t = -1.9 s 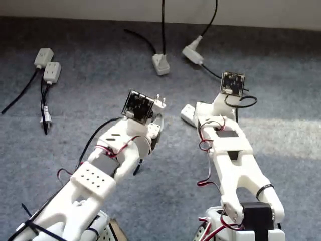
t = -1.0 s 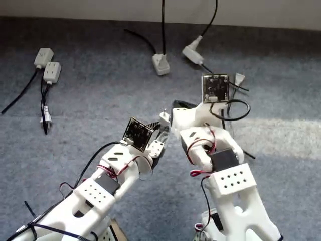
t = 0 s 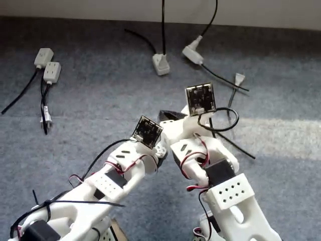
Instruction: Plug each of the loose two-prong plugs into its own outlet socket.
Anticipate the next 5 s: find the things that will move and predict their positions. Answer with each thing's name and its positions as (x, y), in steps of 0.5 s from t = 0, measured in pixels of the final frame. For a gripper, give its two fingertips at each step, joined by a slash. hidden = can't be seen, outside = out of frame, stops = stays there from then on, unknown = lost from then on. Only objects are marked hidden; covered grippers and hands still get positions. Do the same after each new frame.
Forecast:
white two-prong plug with black cord: hidden (166, 118) (164, 115) (170, 119) hidden hidden hidden (176, 126) (180, 117) (186, 112) (175, 115)
left gripper: (160, 126)/(166, 129) (160, 122)/(166, 126) (159, 119)/(165, 124) (164, 125)/(169, 129) (165, 130)/(170, 133) (166, 131)/(171, 134) (167, 132)/(173, 135) (169, 130)/(175, 133) (174, 120)/(181, 124) (179, 116)/(186, 120) (169, 120)/(176, 123)
right gripper: (160, 111)/(165, 111) (166, 121)/(170, 120) (168, 115)/(172, 114) (168, 114)/(172, 113) (166, 115)/(170, 114) (165, 114)/(169, 114) (167, 112)/(171, 111) (186, 106)/(202, 104) (194, 107)/(215, 114) (209, 104)/(230, 116) (213, 101)/(237, 111)

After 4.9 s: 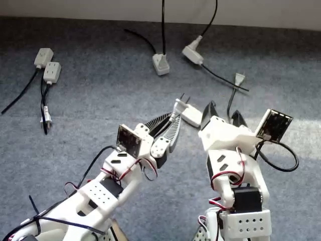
white two-prong plug with black cord: (179, 108) (159, 142) (144, 145) (141, 145) hidden hidden hidden hidden (168, 133) (183, 125) (193, 127)
left gripper: (173, 113)/(180, 116) (154, 147)/(160, 151) (140, 150)/(147, 153) (137, 149)/(144, 152) (137, 149)/(144, 152) (137, 149)/(144, 152) (137, 149)/(144, 152) (146, 145)/(153, 148) (166, 133)/(173, 136) (180, 125)/(187, 130) (187, 121)/(194, 130)
right gripper: (213, 101)/(237, 110) (215, 101)/(239, 112) (214, 101)/(238, 112) (214, 101)/(238, 111) (214, 101)/(238, 111) (214, 101)/(238, 111) (214, 101)/(238, 111) (216, 101)/(241, 111) (219, 101)/(243, 111) (213, 102)/(228, 107) (199, 105)/(204, 106)

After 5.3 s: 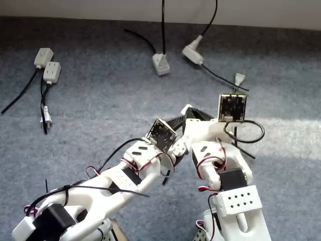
white two-prong plug with black cord: hidden hidden hidden (197, 123) (197, 125) (198, 128) (197, 128) (197, 127) (182, 114) hidden hidden
left gripper: (185, 115)/(193, 124) (188, 116)/(196, 125) (191, 117)/(200, 126) (193, 118)/(202, 127) (194, 120)/(201, 130) (195, 122)/(201, 133) (195, 123)/(200, 133) (194, 121)/(202, 129) (179, 111)/(188, 116) (174, 107)/(182, 109) (178, 106)/(184, 106)
right gripper: (189, 107)/(194, 108) (197, 106)/(202, 106) (205, 104)/(210, 104) (210, 103)/(214, 103) (208, 104)/(212, 104) (206, 104)/(211, 104) (205, 104)/(210, 104) (235, 105)/(252, 113) (244, 111)/(265, 123) (244, 114)/(266, 126) (244, 114)/(265, 126)

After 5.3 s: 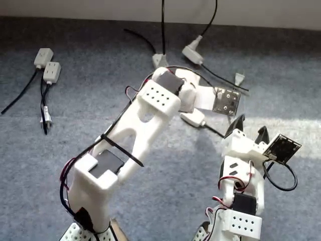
white outlet socket with black cord: (193, 116) (193, 116) (193, 116) (193, 116) (195, 118) (197, 120) (198, 120) (198, 120) (198, 120) (196, 123) (193, 127)
left gripper: (180, 106)/(186, 104) (184, 113)/(190, 113) (183, 113)/(189, 114) (183, 113)/(189, 114) (173, 103)/(179, 105) (164, 93)/(169, 96) (153, 90)/(157, 93) (139, 91)/(145, 95) (126, 92)/(132, 96) (117, 96)/(124, 100) (111, 100)/(118, 104)
right gripper: (243, 114)/(265, 126) (243, 114)/(265, 126) (243, 114)/(264, 126) (243, 114)/(264, 126) (243, 114)/(265, 125) (243, 113)/(265, 125) (233, 115)/(254, 123) (215, 117)/(236, 121) (197, 120)/(218, 118) (193, 131)/(212, 126) (192, 141)/(208, 133)

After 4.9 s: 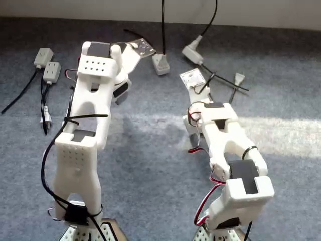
white outlet socket with black cord: (195, 126) (187, 129) (179, 137) (172, 148) hidden hidden (169, 145) (169, 145) (170, 145) (159, 152) (159, 150)
left gripper: (111, 99)/(118, 103) (110, 103)/(116, 107) (111, 108)/(118, 112) (115, 112)/(121, 117) (114, 111)/(120, 115) (110, 109)/(116, 113) (113, 110)/(119, 115) (114, 109)/(121, 114) (113, 113)/(119, 118) (108, 109)/(115, 113) (108, 109)/(115, 113)
right gripper: (193, 141)/(210, 133) (185, 141)/(201, 133) (177, 149)/(191, 139) (169, 162)/(181, 151) (161, 167)/(173, 155) (157, 163)/(169, 150) (165, 159)/(178, 148) (182, 150)/(199, 141) (187, 165)/(203, 156) (159, 168)/(171, 157) (165, 164)/(178, 154)

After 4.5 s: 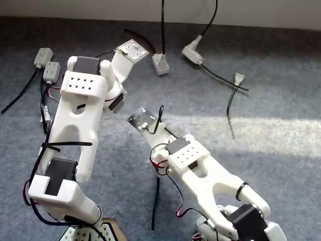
white outlet socket with black cord: (159, 152) (159, 150) (159, 150) (159, 150) hidden (151, 141) (153, 138) stops
left gripper: (108, 109)/(115, 113) (108, 109)/(115, 113) (108, 109)/(115, 113) (108, 109)/(115, 113) (107, 108)/(113, 113) (107, 108)/(114, 113) (116, 112)/(122, 116) (136, 127)/(142, 131) (149, 138)/(155, 142) (151, 136)/(157, 140) (152, 136)/(159, 140)
right gripper: (159, 168)/(171, 157) (165, 164)/(178, 154) (165, 170)/(178, 158) (164, 173)/(176, 160) (154, 165)/(166, 152) (153, 157)/(167, 144) (171, 145)/(189, 135) (181, 158)/(200, 150) (187, 166)/(206, 160) stops

